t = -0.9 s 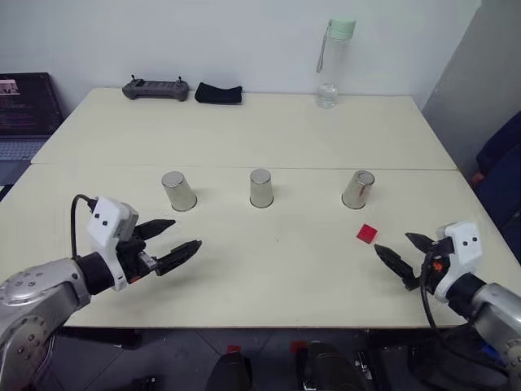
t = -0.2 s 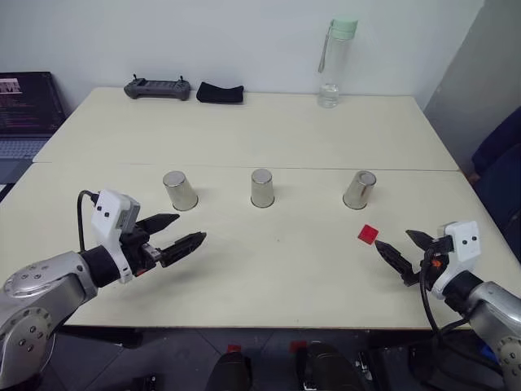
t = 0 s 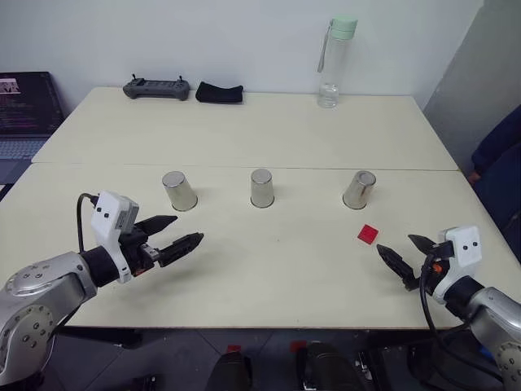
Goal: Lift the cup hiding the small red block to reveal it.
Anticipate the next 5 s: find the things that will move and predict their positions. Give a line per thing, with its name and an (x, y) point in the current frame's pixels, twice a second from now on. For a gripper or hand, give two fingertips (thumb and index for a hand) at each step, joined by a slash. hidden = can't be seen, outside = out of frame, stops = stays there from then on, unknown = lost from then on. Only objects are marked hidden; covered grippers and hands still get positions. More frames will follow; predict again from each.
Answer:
steel cup: (359, 190) (359, 190) (375, 228) (356, 207) (337, 187) (298, 177) (280, 184) (265, 190) (270, 190) stops
steel cup: (261, 188) (261, 188) (261, 188) (278, 193) (295, 198) (334, 199) (350, 195) (362, 191) (368, 193) stops
left gripper: (177, 218)/(204, 235) (176, 217)/(202, 235) (173, 219)/(199, 237) (174, 218)/(199, 237) (175, 218)/(200, 236) (175, 217)/(200, 236) (175, 216)/(200, 235) (172, 207)/(200, 226) (209, 189)/(237, 206) (246, 179)/(271, 194) (253, 179)/(276, 190)
right gripper: (377, 244)/(408, 235) (377, 245)/(408, 235) (378, 245)/(409, 236) (376, 245)/(407, 237) (374, 245)/(405, 237) (372, 245)/(403, 237) (370, 243)/(401, 234) (361, 238)/(392, 226) (341, 237)/(368, 218) (334, 226)/(361, 206) (335, 225)/(363, 206)
hand on the left: outside (423, 160)/(400, 156) (389, 235)/(357, 235) (368, 212)/(341, 210) (347, 189)/(325, 186) (319, 186)/(298, 181) (366, 173)/(349, 169) (477, 160)/(462, 155) outside outside outside
hand on the right: outside outside outside outside outside (345, 179)/(331, 184) (380, 160)/(372, 177) outside outside outside outside

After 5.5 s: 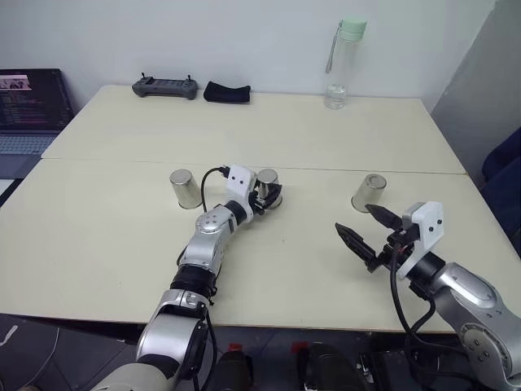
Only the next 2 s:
steel cup: (269, 189) (249, 200) (226, 208) stops
left gripper: (260, 178)/(282, 186) (238, 191)/(263, 196) (214, 199)/(240, 202) (212, 201)/(243, 206) (204, 224)/(237, 235)
right gripper: (335, 223)/(366, 205) (333, 224)/(362, 206) (330, 223)/(359, 205) (332, 225)/(362, 207) (345, 235)/(377, 222)

